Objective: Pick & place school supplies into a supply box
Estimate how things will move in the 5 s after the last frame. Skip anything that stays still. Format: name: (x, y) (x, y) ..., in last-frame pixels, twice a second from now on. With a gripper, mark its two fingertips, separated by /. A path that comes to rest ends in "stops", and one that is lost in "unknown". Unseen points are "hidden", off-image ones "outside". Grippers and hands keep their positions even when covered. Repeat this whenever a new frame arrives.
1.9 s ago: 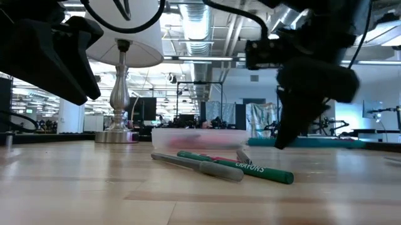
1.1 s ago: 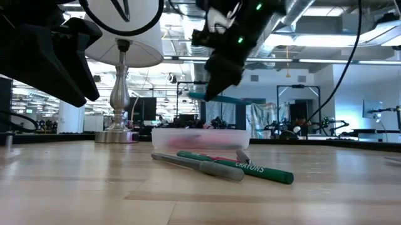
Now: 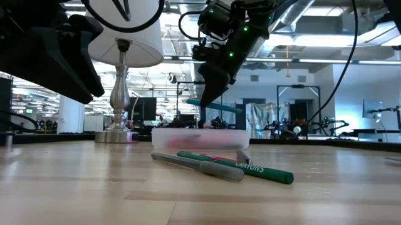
teal pen: (214, 106) (183, 144) stops
gray pen: (198, 166) (198, 166) (198, 166) (198, 166) (198, 166) (198, 166) (198, 166) (198, 166) (195, 166) (191, 166) (187, 167)
robot's left gripper: (102, 94)/(92, 100) (102, 94)/(92, 100) (107, 91)/(96, 97) (131, 74)/(120, 79) (142, 81)/(135, 85) (139, 72)/(121, 72) (174, 77)/(156, 78) (188, 137)/(171, 143) (190, 168)/(172, 173) (167, 159)/(150, 163) (169, 166)/(159, 168)
robot's right gripper: (201, 106)/(202, 105) (200, 106)/(203, 105) (214, 80)/(216, 80) (258, 30)/(255, 33) (314, 19)/(308, 23) outside outside/(328, 1) stops

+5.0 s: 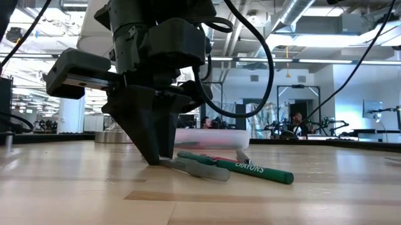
gray pen: (187, 167) (189, 165) (190, 147) (194, 127) (200, 112) (203, 117) (204, 142) stops
robot's left gripper: (169, 166)/(159, 168) (155, 170)/(153, 170) (149, 144)/(145, 145) (171, 110)/(168, 111) (190, 111)/(189, 112) (193, 117)/(194, 118) (192, 116)/(192, 118) (168, 116)/(165, 115) (149, 100)/(141, 103) (142, 82)/(134, 86) (143, 81)/(135, 86)
robot's right gripper: outside/(330, 1) outside/(331, 2) (340, 14)/(332, 16) (340, 17)/(332, 18) (340, 17)/(332, 18) (341, 18)/(333, 18) (340, 17)/(332, 18) (396, 62)/(372, 65) outside outside outside

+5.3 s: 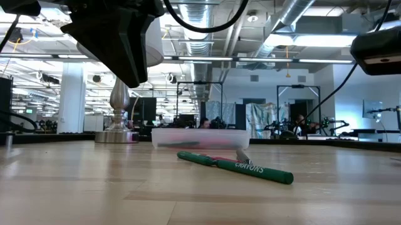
blue-handled scissors: (399, 159) hidden hidden (336, 158) (329, 157) (321, 152) (287, 133) (253, 115) (221, 98) (200, 97) (197, 109)
robot's left gripper: (143, 81)/(135, 85) (140, 80)/(132, 84) (113, 103)/(104, 110) (118, 91)/(113, 101) (112, 93)/(106, 103) (112, 93)/(106, 103) (112, 93)/(106, 103) (110, 92)/(104, 102) (81, 77)/(76, 87) (59, 65)/(52, 75) (58, 64)/(52, 74)
robot's right gripper: outside outside (337, 169)/(320, 163) (290, 161)/(287, 159) (284, 160)/(282, 158) (284, 160)/(282, 158) (277, 153)/(275, 152) (255, 121)/(253, 119) (196, 91)/(196, 90) (177, 82)/(179, 83) (179, 103)/(181, 103)

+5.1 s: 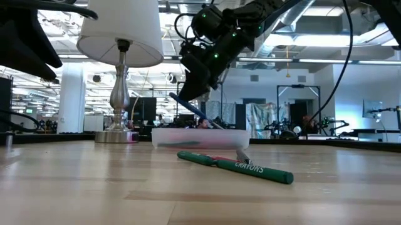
green crayon: (196, 158) (196, 158) (196, 158) (196, 158) (196, 158) (196, 158) (194, 158) (190, 158) (186, 158) stops
robot's left gripper: (59, 64)/(53, 74) (64, 60)/(59, 70) (114, 41)/(112, 51) (151, 87)/(146, 98) (172, 132)/(163, 140) (188, 145)/(178, 150) (192, 146)/(181, 151) (188, 162)/(176, 166) (176, 165)/(165, 170) (168, 168)/(158, 172) (165, 168)/(156, 173)
robot's right gripper: (178, 101)/(180, 102) (181, 98)/(186, 100) (220, 93)/(218, 96) (247, 81)/(240, 81) outside/(267, 2) outside outside outside outside outside outside/(327, 0)

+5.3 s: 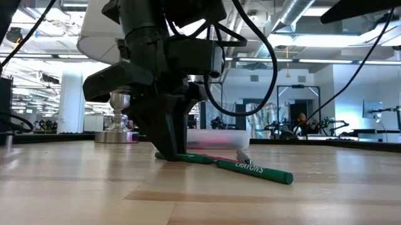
green crayon: (185, 158) (183, 158) (173, 157) (132, 157) (153, 143) (174, 130) (191, 120) (191, 128) (191, 135) (191, 140) (191, 140)
robot's left gripper: (165, 168)/(156, 173) (161, 170)/(157, 172) (147, 173)/(144, 174) (123, 160)/(120, 160) (156, 119)/(154, 120) (179, 114)/(179, 115) (189, 118)/(189, 119) (183, 114)/(180, 116) (166, 72)/(156, 71) (118, 33)/(100, 32) (82, 7)/(62, 2)
robot's right gripper: (322, 21)/(321, 20) (322, 24)/(321, 23) (322, 24)/(322, 24) (322, 25)/(322, 24) (323, 25)/(322, 24) (323, 25)/(322, 24) (323, 25)/(322, 24) (323, 33)/(322, 32) (302, 40)/(297, 40) (274, 46)/(260, 48) (248, 105)/(234, 102)

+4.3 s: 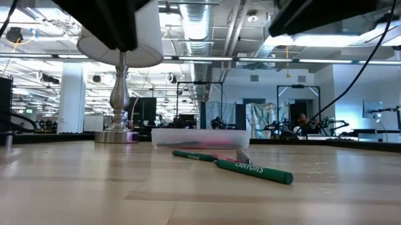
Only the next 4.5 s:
green crayon: (254, 171) (254, 171) (254, 171) (243, 172) (210, 179) (172, 188) (150, 194) stops
green crayon: (195, 156) (195, 156) (195, 156) (194, 156) (192, 156) (190, 156) (187, 155) (175, 154) hidden hidden
pink crayon: (225, 159) (225, 159) (225, 159) (219, 160) (211, 161) (206, 161) (193, 160) (171, 156) (148, 153) (130, 151)
black pen: (244, 157) (244, 157) (244, 157) (240, 158) (234, 159) (233, 158) (235, 156) (241, 155) (252, 155) (262, 155)
robot's left gripper: (135, 49)/(119, 48) (94, 18)/(75, 15) outside outside (72, 1)/outside (72, 1)/outside (70, 1)/outside stops
robot's right gripper: (285, 33)/(271, 35) (257, 82)/(243, 81) (245, 140)/(230, 136) (244, 151)/(230, 146) (243, 165)/(230, 160) (251, 170)/(242, 167) (255, 171)/(250, 170) (259, 172)/(256, 172) (269, 160)/(268, 160) (267, 158)/(267, 158)

